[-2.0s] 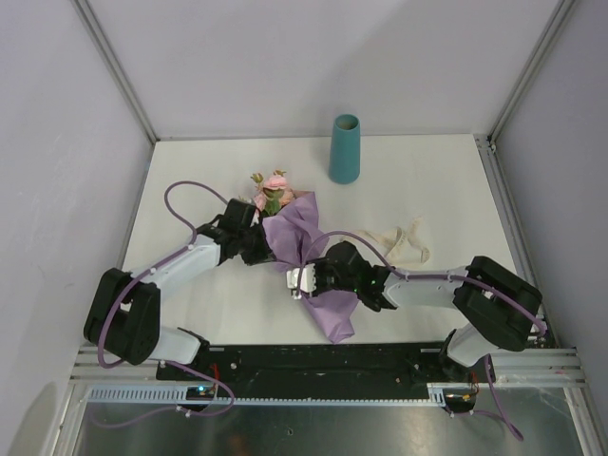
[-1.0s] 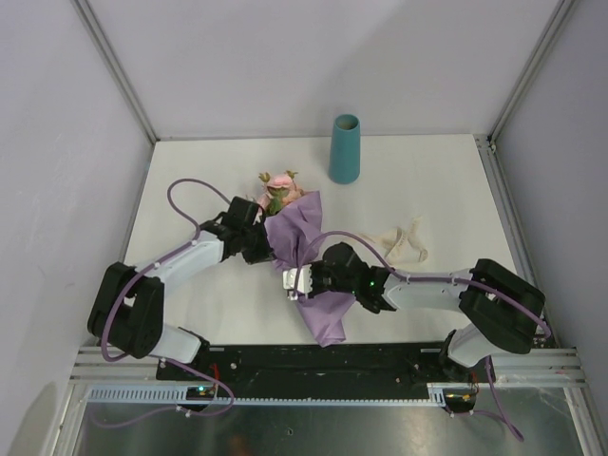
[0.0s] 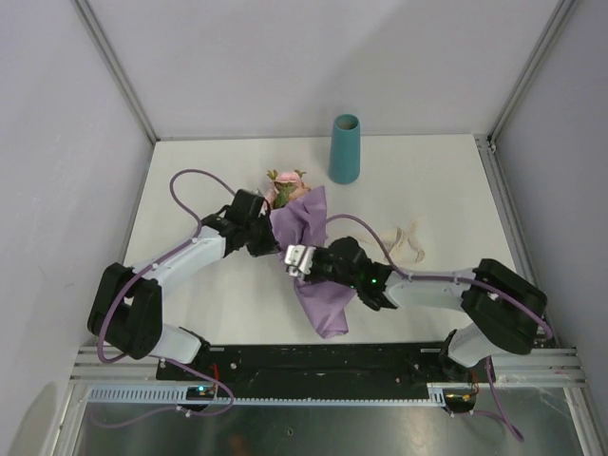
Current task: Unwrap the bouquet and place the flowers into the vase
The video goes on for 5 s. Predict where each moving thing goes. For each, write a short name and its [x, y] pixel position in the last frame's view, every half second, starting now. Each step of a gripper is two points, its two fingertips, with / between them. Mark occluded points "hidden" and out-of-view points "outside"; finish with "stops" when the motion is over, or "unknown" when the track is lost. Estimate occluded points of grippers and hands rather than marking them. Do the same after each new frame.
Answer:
robot's right gripper: [297, 254]/[297, 254] [304, 236]/[305, 236] [320, 222]/[322, 221] [328, 226]/[334, 225] [313, 261]/[318, 264] [313, 259]/[318, 263] [312, 259]/[316, 262] [315, 255]/[315, 255] [312, 244]/[312, 244] [307, 252]/[309, 254] [315, 253]/[318, 255]

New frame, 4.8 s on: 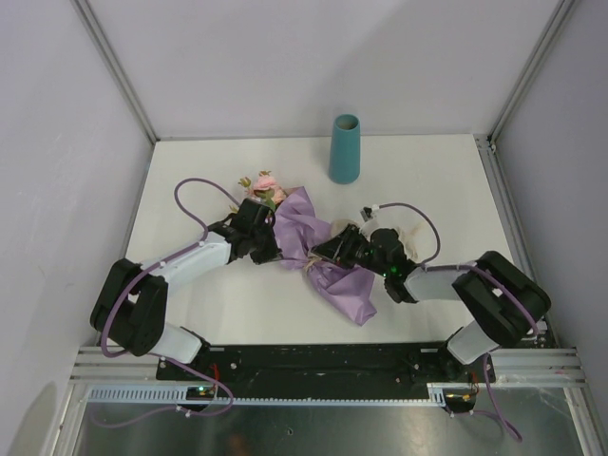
cream ribbon: [372, 243] [371, 243] [371, 243] [371, 243] [371, 243] [371, 243] [364, 244] [358, 236] [395, 202] [457, 160] [467, 159]
robot's right gripper: [312, 249]/[315, 251] [316, 260]/[320, 262] [313, 259]/[316, 261] [312, 257]/[314, 259] [309, 258]/[312, 260] [312, 256]/[312, 256] [331, 236]/[331, 236] [391, 196]/[391, 196] [488, 101]/[488, 101] [539, 21]/[539, 21] [488, 68]/[488, 68]

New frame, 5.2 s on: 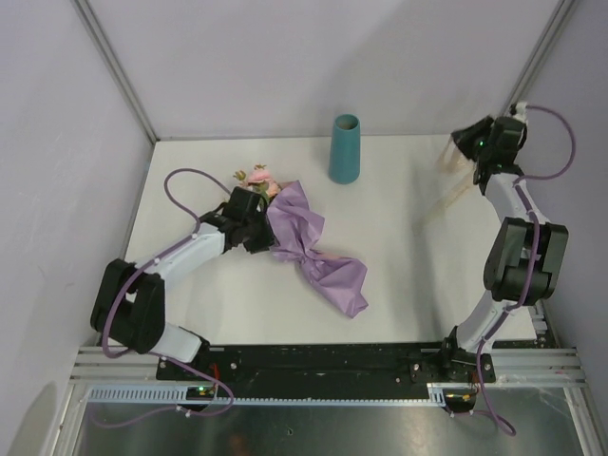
pink flowers with green stems: [282, 220] [282, 220] [282, 220] [282, 220] [282, 215] [291, 201] [297, 192] [294, 193] [292, 193] stops
purple and pink wrapping paper: [315, 250] [315, 250] [314, 250] [315, 249] [317, 241] [321, 225] [320, 216] [318, 216] [316, 216] stops
robot's left gripper: [270, 247]/[278, 243] [259, 239]/[286, 230] [245, 250]/[275, 244] [262, 262]/[283, 254] [275, 259]/[285, 254] [282, 228]/[285, 227] [269, 216]/[279, 211] [238, 221]/[266, 212] [226, 241]/[258, 235] [216, 241]/[249, 235] [202, 240]/[235, 231]
robot's right gripper: [455, 133]/[458, 136] [415, 165]/[433, 175] [331, 240]/[346, 237] [322, 257]/[334, 251] [320, 256]/[322, 254] [341, 219]/[341, 219] [325, 216]/[332, 212] [321, 208]/[332, 202] [319, 204]/[329, 198] [320, 211]/[327, 206] [305, 214]/[305, 214]

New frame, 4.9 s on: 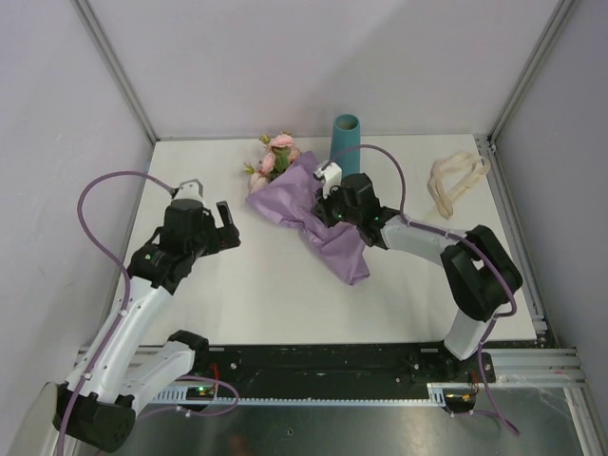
purple and pink wrapping paper: [313, 216] [305, 220] [308, 220] [308, 220] [303, 220] [296, 227] [288, 237] [284, 240] [281, 240] [280, 240] [286, 238]
robot's left gripper: [202, 240]/[236, 231] [202, 240]/[235, 229] [215, 239]/[246, 228] [243, 224]/[269, 210] [249, 218]/[249, 218] [226, 241]/[226, 241] [206, 253]/[206, 253] [203, 264]/[204, 263] [195, 237]/[216, 220] [240, 255]/[257, 242] [235, 270]/[252, 255]
robot's right gripper: [312, 211]/[312, 211] [269, 246]/[274, 243] [264, 257]/[271, 252] [301, 230]/[310, 224] [331, 226]/[341, 223] [324, 242]/[333, 242] [314, 248]/[324, 246] [301, 252]/[314, 248] [306, 252]/[307, 251] [305, 249]/[305, 249] [333, 215]/[333, 215]

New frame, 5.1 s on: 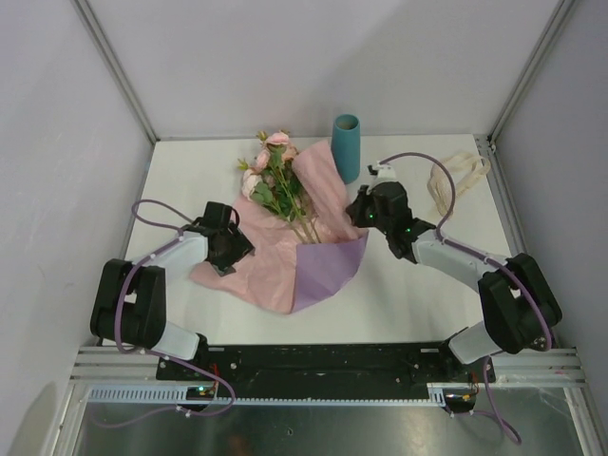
pink flowers with green stems: [282, 193] [282, 193] [282, 193] [282, 193] [282, 193] [282, 193] [282, 193] [281, 193] [272, 194] [259, 196] [245, 199]
purple and pink wrapping paper: [288, 237] [295, 233] [295, 233] [295, 233] [294, 232] [291, 232] [290, 232] [289, 232] [284, 233] [277, 233] [271, 234]
robot's left gripper: [234, 269]/[251, 254] [226, 271]/[244, 255] [213, 271]/[232, 254] [241, 238]/[259, 226] [229, 248]/[245, 234] [209, 212]/[230, 202] [213, 219]/[236, 214] [221, 220]/[239, 216] [228, 221]/[228, 221] [200, 224]/[200, 224] [181, 229]/[198, 221]
robot's right gripper: [348, 209]/[348, 209] [379, 219]/[379, 219] [379, 227]/[379, 227] [383, 227]/[383, 227] [377, 227]/[377, 227] [372, 227]/[372, 227] [369, 227]/[369, 227] [368, 226]/[368, 226] stops

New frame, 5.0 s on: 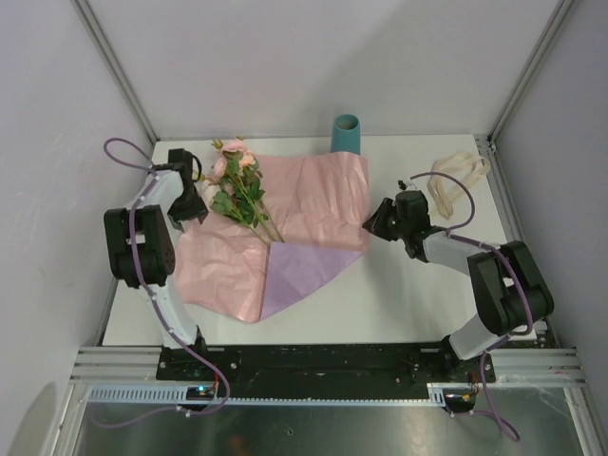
purple and pink wrapping paper: [271, 234] [268, 234] [268, 234] [268, 234] [269, 235] [271, 238] [274, 240] [275, 243] stops
robot's left gripper: [182, 230]/[199, 223] [186, 206]/[216, 195] [199, 240]/[232, 233] [198, 238]/[231, 231] [198, 238]/[231, 230] [198, 237]/[231, 230] [199, 237]/[232, 230] [190, 236]/[224, 227] [163, 233]/[199, 219] stops
robot's right gripper: [364, 225]/[368, 227] [344, 219]/[355, 219] [294, 231]/[306, 225] [289, 251]/[298, 245] [312, 283]/[319, 276] [327, 316]/[337, 307] [333, 292]/[345, 283] [315, 280]/[326, 277] [329, 307]/[342, 302] [307, 267]/[318, 263] [272, 221]/[281, 218]

